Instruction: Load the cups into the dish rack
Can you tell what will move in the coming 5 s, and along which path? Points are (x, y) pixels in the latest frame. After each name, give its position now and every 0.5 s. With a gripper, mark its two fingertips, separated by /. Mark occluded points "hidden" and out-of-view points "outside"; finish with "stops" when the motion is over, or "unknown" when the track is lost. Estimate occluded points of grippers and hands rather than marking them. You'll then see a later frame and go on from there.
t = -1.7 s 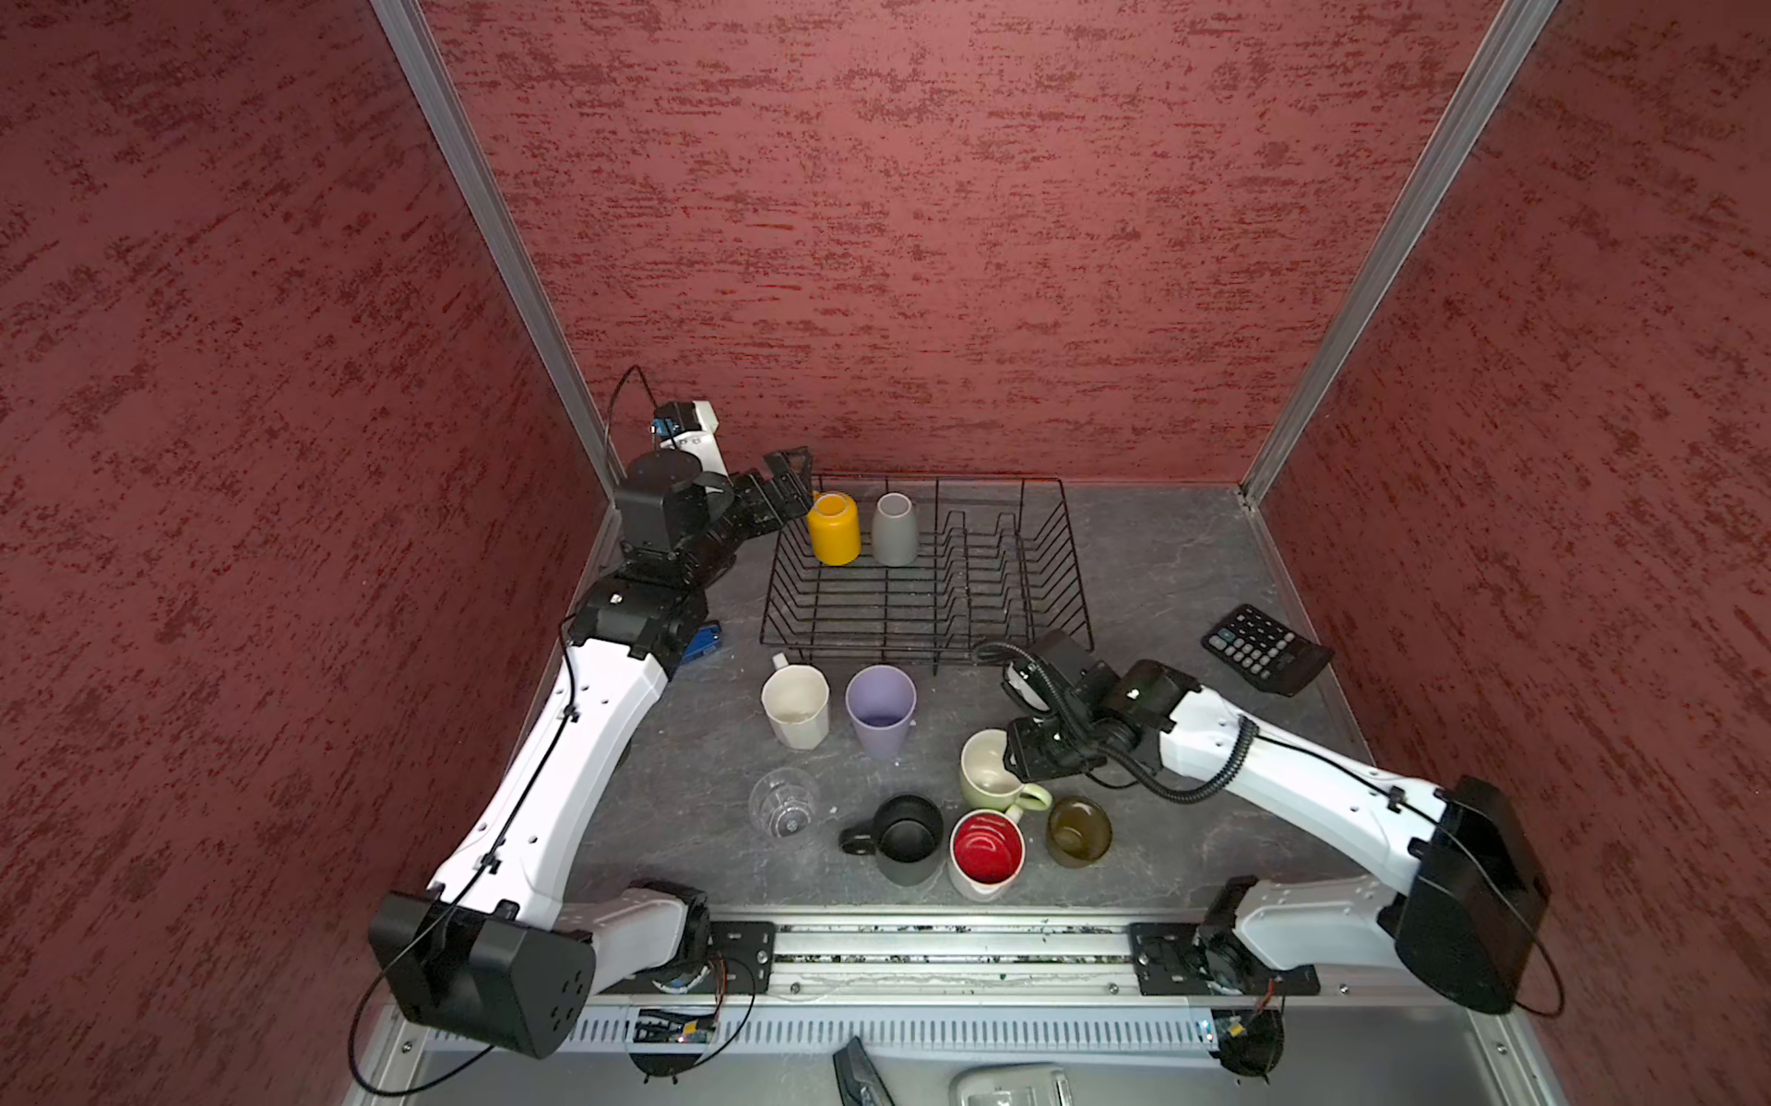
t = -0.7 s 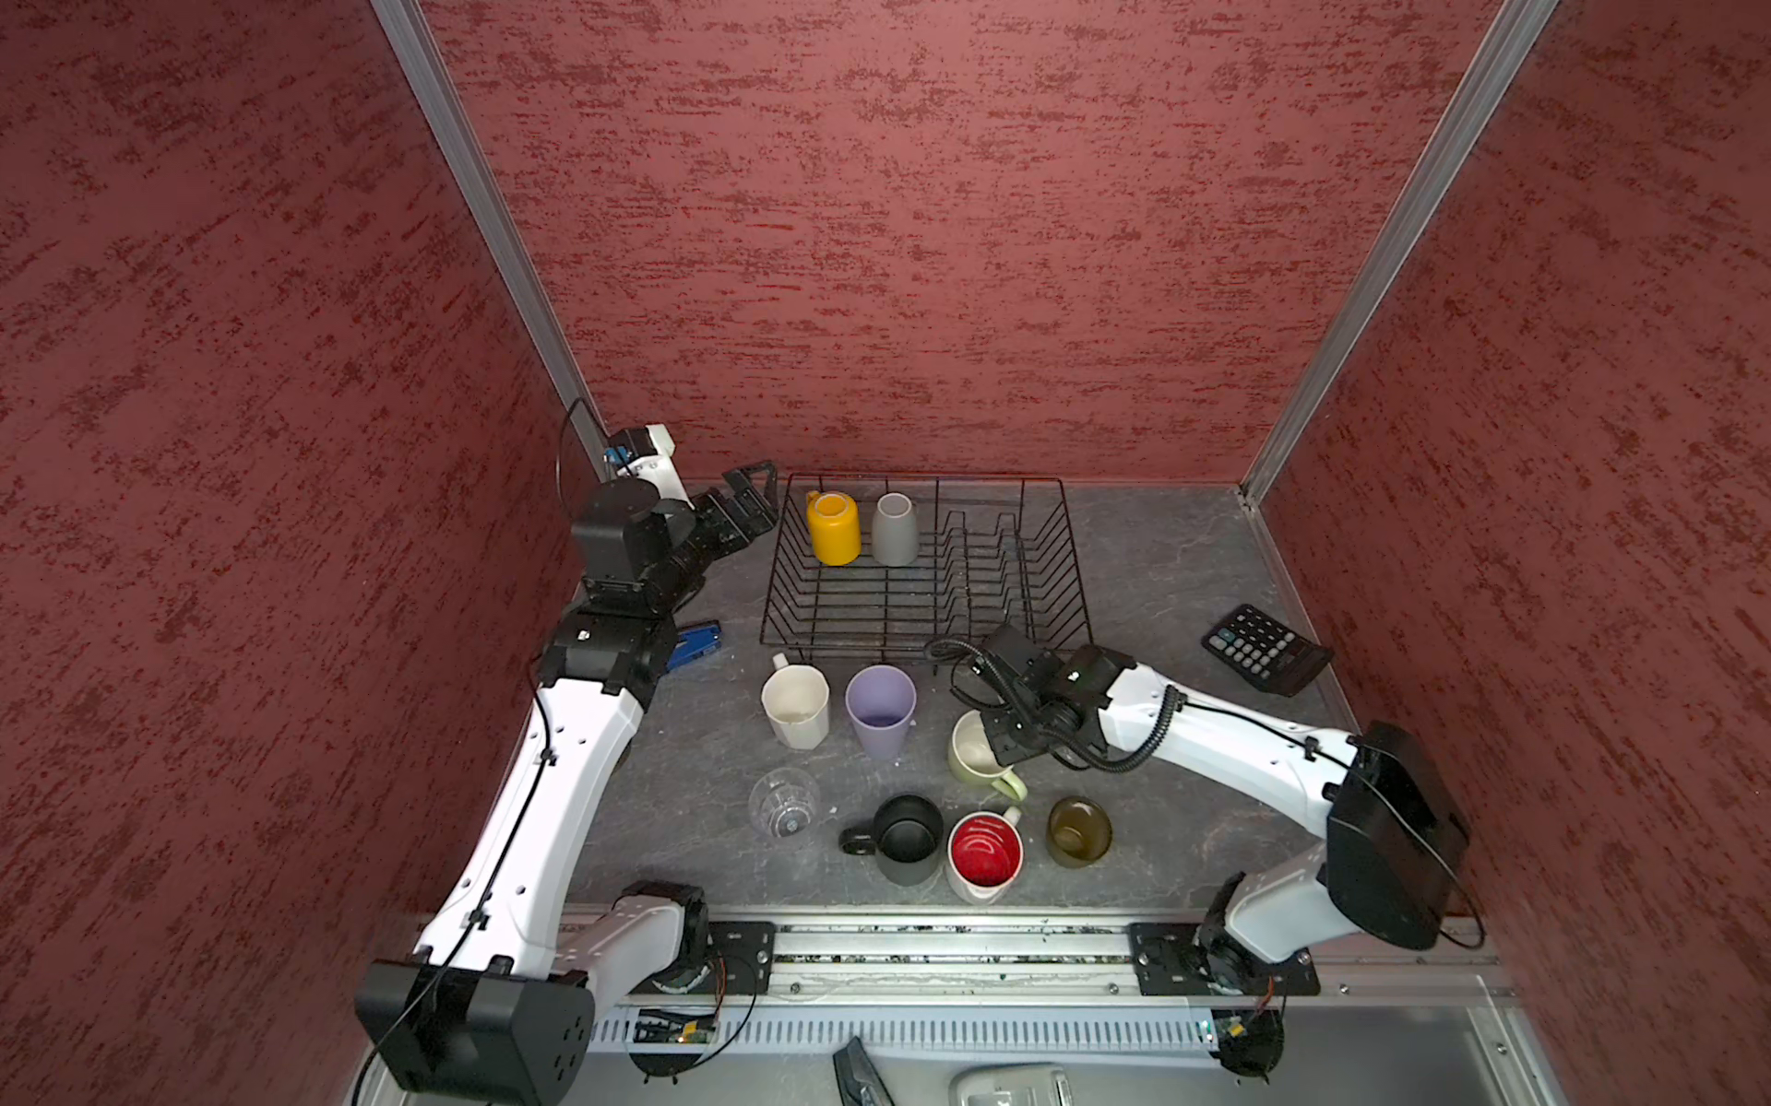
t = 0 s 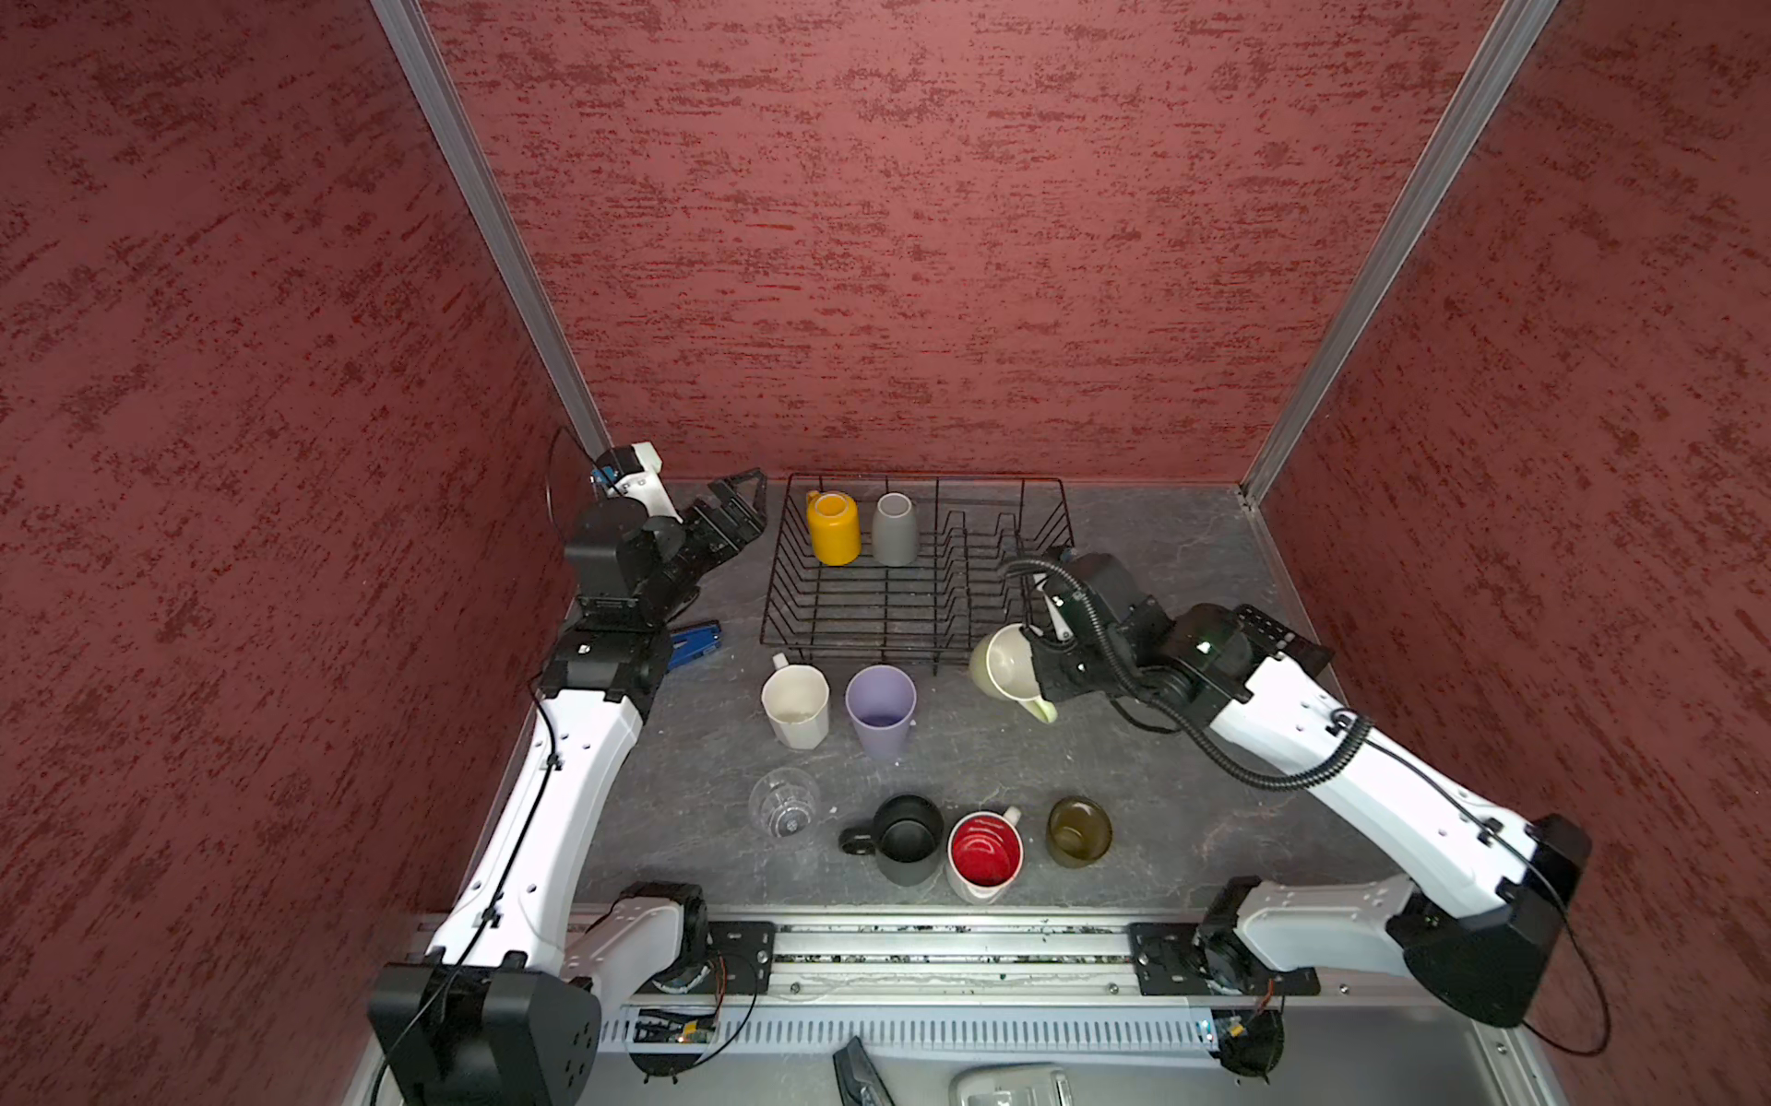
pale green mug: (1010, 666) (996, 582) (978, 526) (954, 522) (933, 530) (920, 538) (916, 540) stops
robot's left gripper: (711, 508)/(761, 475) (745, 510)/(783, 487) (823, 514)/(839, 514) (868, 525)/(878, 536) (889, 523)/(894, 542) (902, 528)/(905, 550) (916, 529)/(917, 552) stops
robot's right gripper: (1041, 657)/(1046, 656) (1038, 558)/(1042, 559) (1006, 521)/(1008, 522) (984, 517)/(985, 518) (959, 530)/(959, 531) (941, 539)/(942, 540) stops

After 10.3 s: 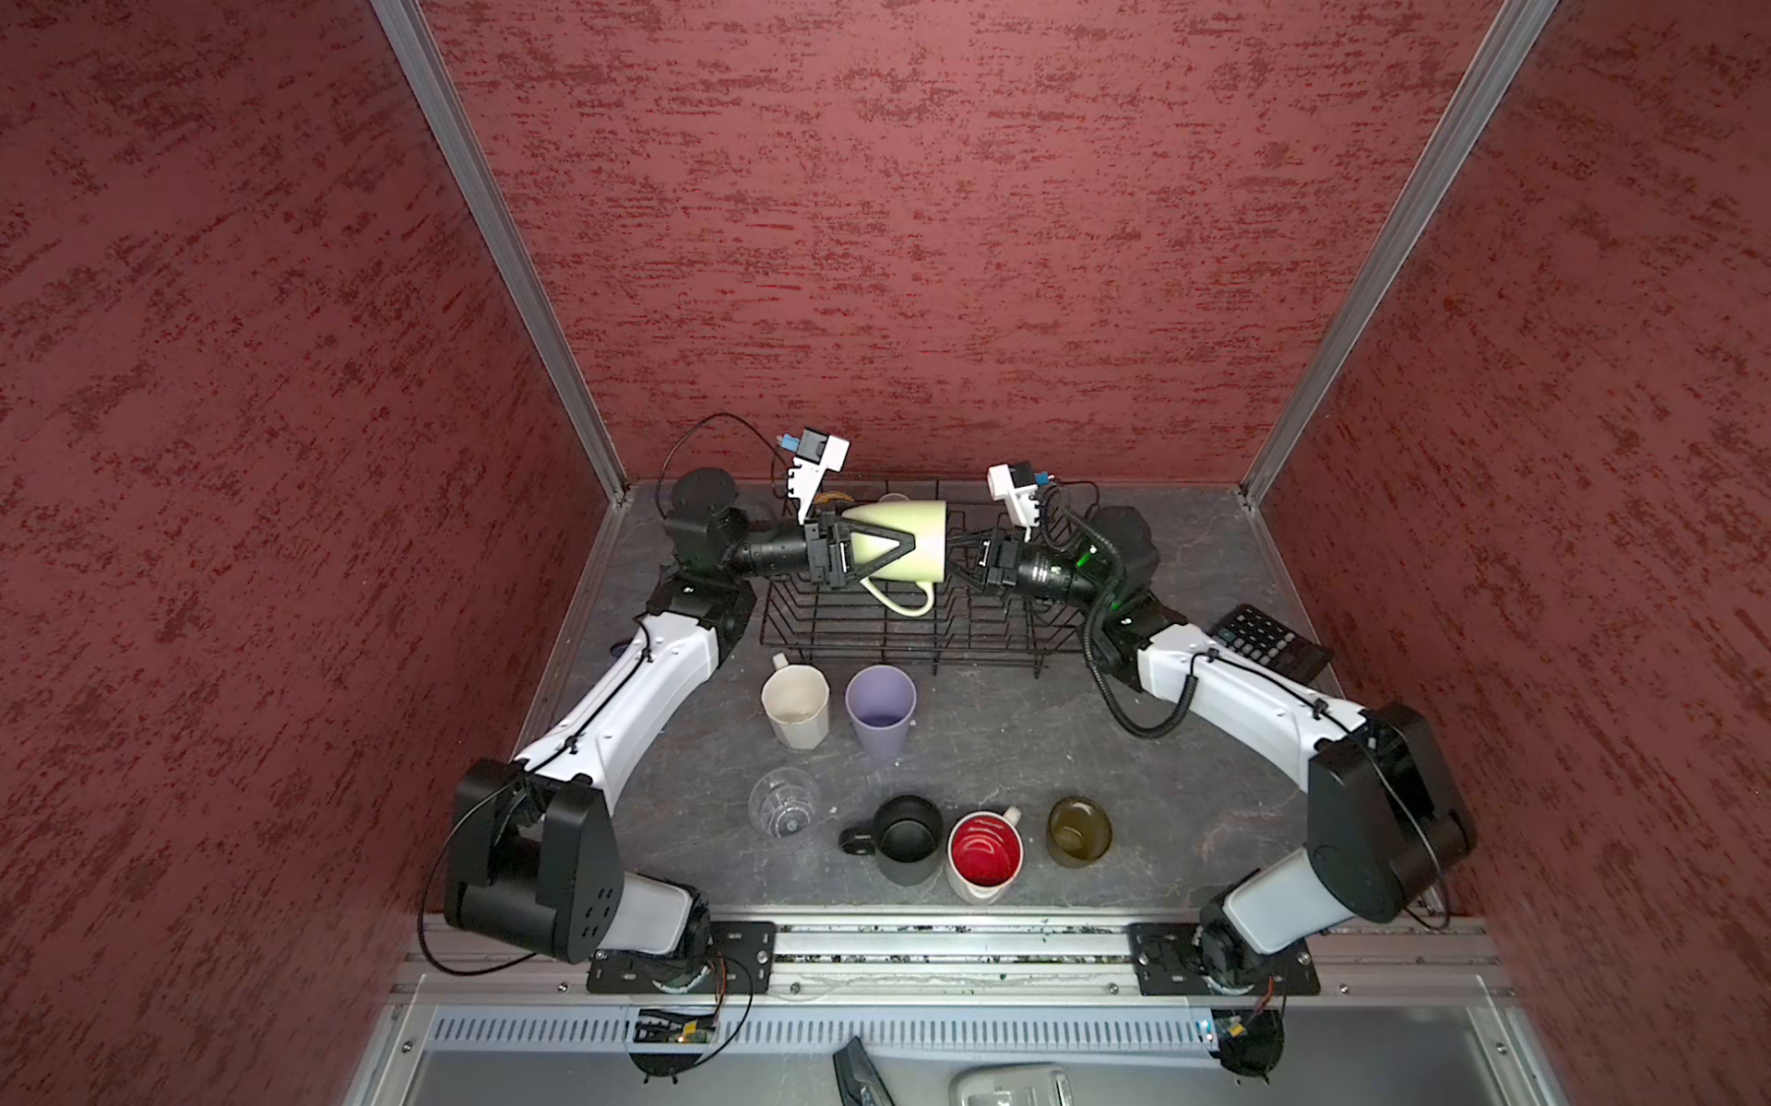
pale green mug: (896, 545) (896, 545) (896, 542) (899, 536) (899, 536) (884, 532) (865, 528) (851, 541) (849, 561) (839, 571) (825, 574)
robot's left gripper: (907, 524)/(913, 543) (912, 533)/(917, 554) (916, 543)/(923, 562) (917, 533)/(922, 551) (916, 531)/(920, 549) (896, 531)/(905, 544) (853, 516)/(888, 518) (819, 555)/(870, 550) (818, 557)/(872, 564) (806, 562)/(858, 570) (794, 569)/(845, 575)
robot's right gripper: (922, 544)/(922, 546) (922, 544)/(922, 546) (923, 544)/(923, 545) (923, 540)/(923, 541) (923, 539)/(923, 540) (924, 536)/(925, 542) (1049, 492)/(1080, 510) (1097, 497)/(1145, 517) (1103, 502)/(1153, 521) stops

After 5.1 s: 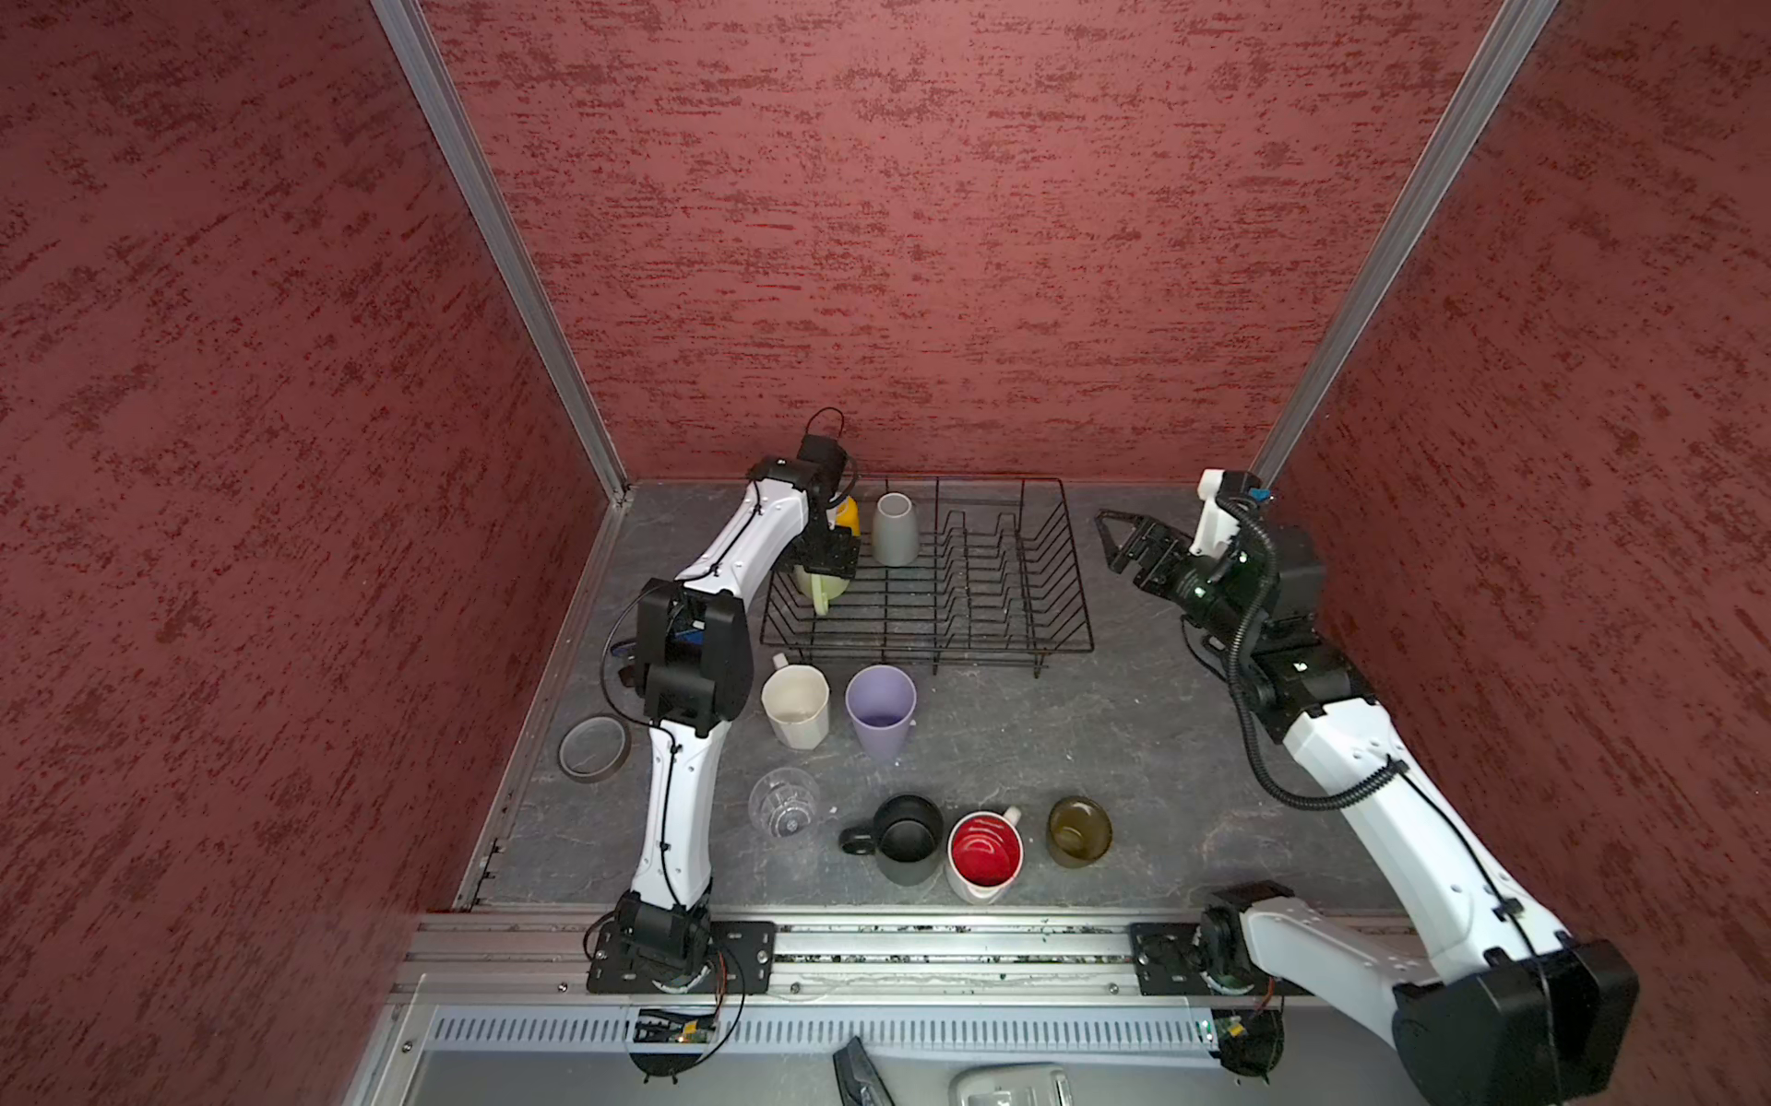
robot's left gripper: (794, 568)/(845, 575) (797, 568)/(846, 573) (798, 568)/(847, 573) (795, 567)/(852, 572) (793, 564)/(853, 570) (770, 472)/(842, 471) (733, 486)/(808, 479) (685, 530)/(757, 509) (673, 534)/(743, 509) stops
robot's right gripper: (1099, 515)/(1147, 536) (1101, 517)/(1148, 538) (1100, 520)/(1146, 542) (1101, 526)/(1147, 547) (1100, 527)/(1145, 548) (1083, 557)/(1128, 571) (1021, 625)/(1062, 629) (923, 663)/(962, 659) (899, 692)/(935, 684) (881, 690)/(909, 680) (906, 692)/(908, 691)

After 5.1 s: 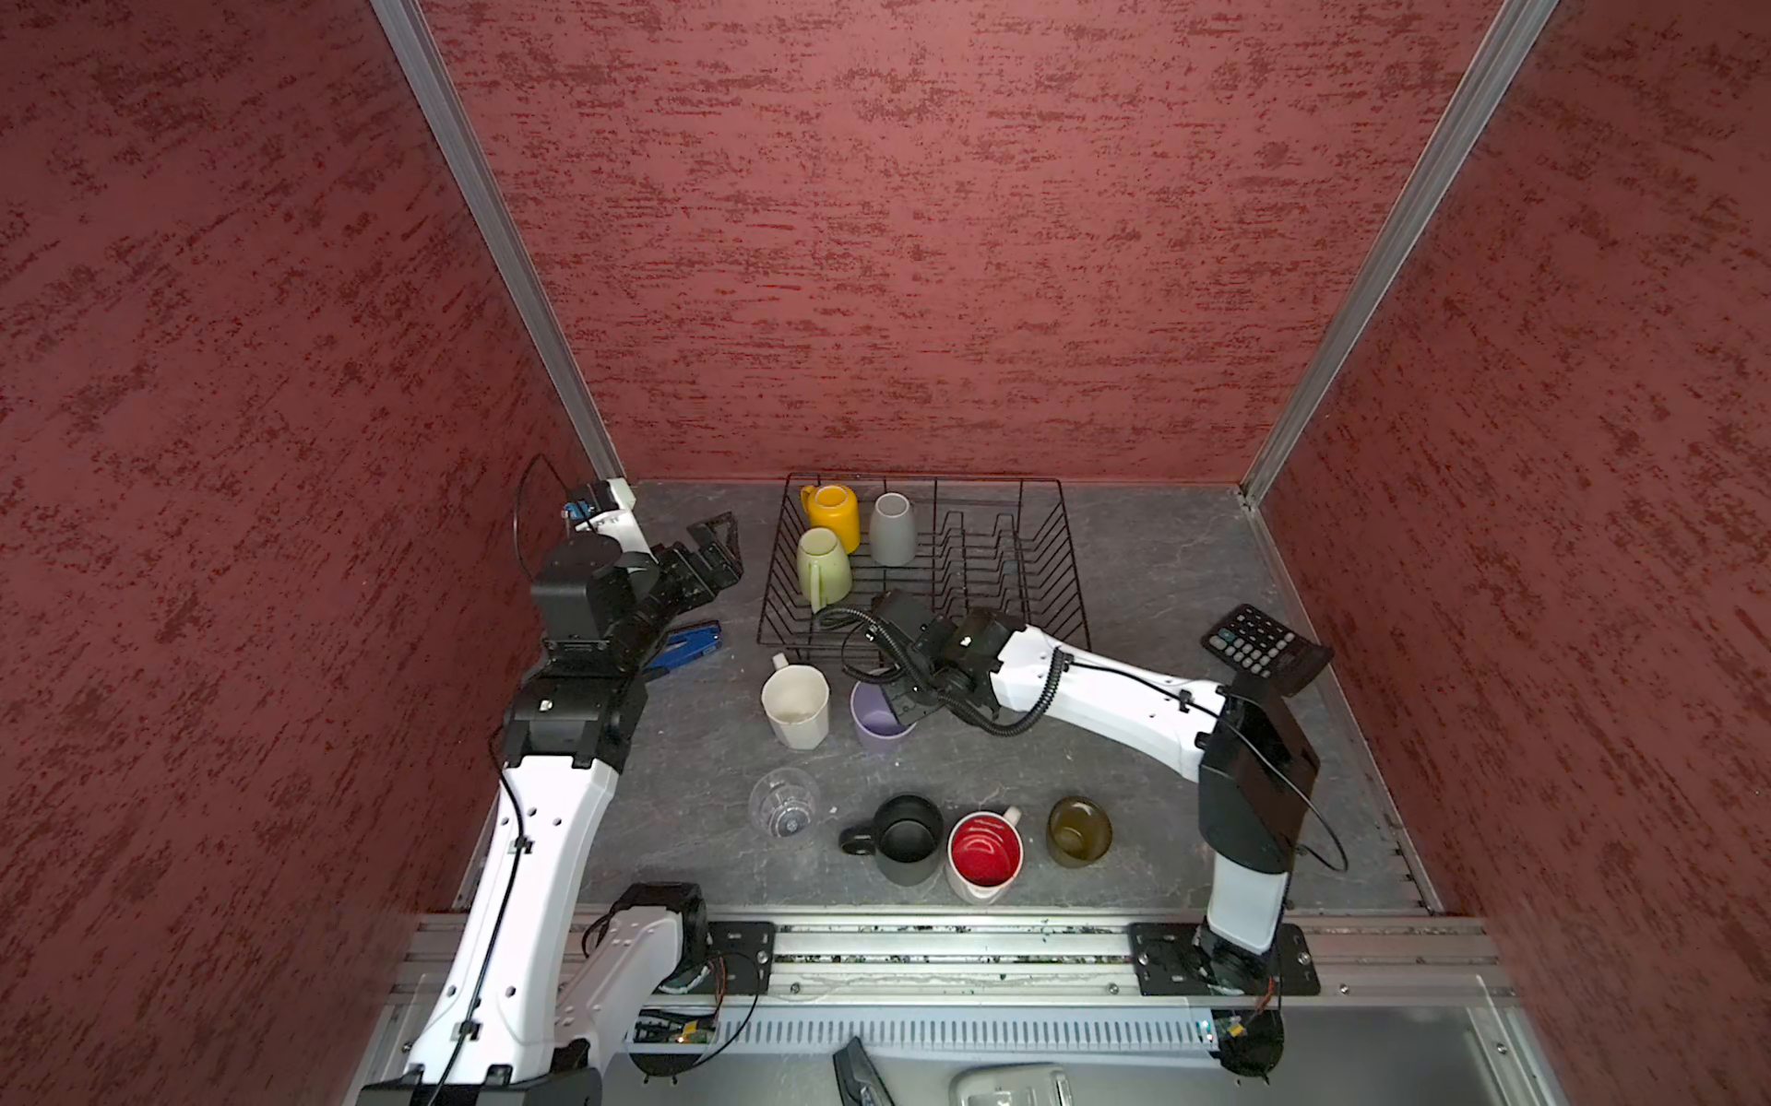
lavender plastic cup: (883, 713) (905, 645) (954, 534) (919, 516) (912, 527) (901, 537) (899, 538) (899, 539) (891, 515) (883, 516) (877, 525)
robot's left gripper: (666, 548)/(732, 519) (686, 539)/(738, 515) (769, 512)/(790, 507) (841, 530)/(849, 540) (875, 532)/(876, 555) (893, 538)/(892, 562) (898, 542)/(897, 557) (897, 538)/(898, 552) (879, 523)/(889, 535) (848, 511)/(882, 507) (845, 528)/(891, 524)
robot's right gripper: (907, 692)/(909, 690) (940, 624)/(943, 623) (994, 520)/(996, 521) (955, 504)/(955, 504) (947, 517)/(947, 517) (928, 530)/(928, 530) (925, 531)/(925, 531) (929, 527)/(927, 527) (1003, 502)/(1021, 512) (1040, 517)/(1082, 533) (1044, 522)/(1089, 537)

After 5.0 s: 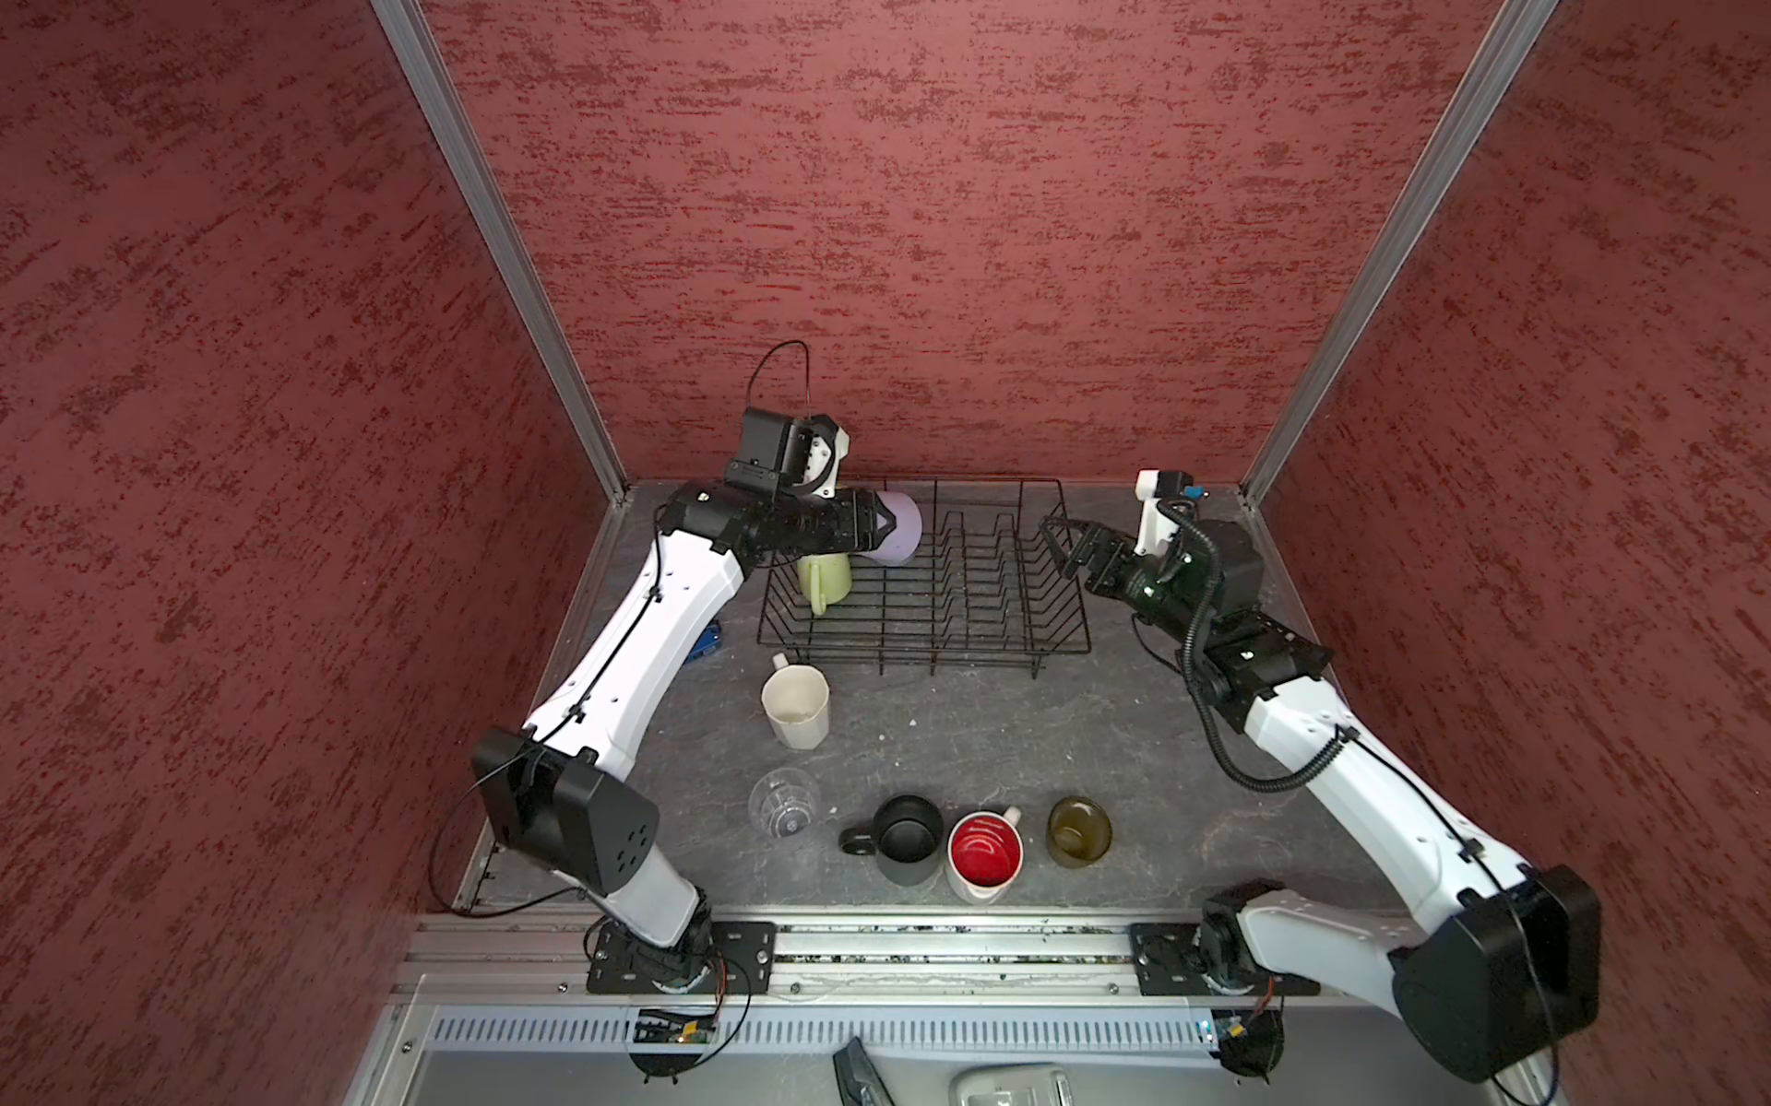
lavender plastic cup: (877, 525) (883, 531) (877, 545) stops
robot's left gripper: (845, 528)/(891, 524) (848, 524)/(897, 529) (851, 535)/(897, 544) (853, 556)/(896, 565) (854, 562)/(897, 568) (847, 561)/(900, 568) (847, 554)/(905, 562) (830, 484)/(901, 488) (771, 487)/(847, 479) (714, 507)/(782, 482) (692, 512)/(757, 482)
robot's right gripper: (1044, 522)/(1089, 537) (1047, 534)/(1092, 549) (1044, 549)/(1087, 565) (1041, 552)/(1083, 570) (1040, 554)/(1081, 572) (1039, 553)/(1079, 573) (1037, 559)/(1078, 576) (1008, 650)/(1051, 642) (1000, 796)/(1036, 774) (993, 831)/(1025, 807) (979, 831)/(1001, 811)

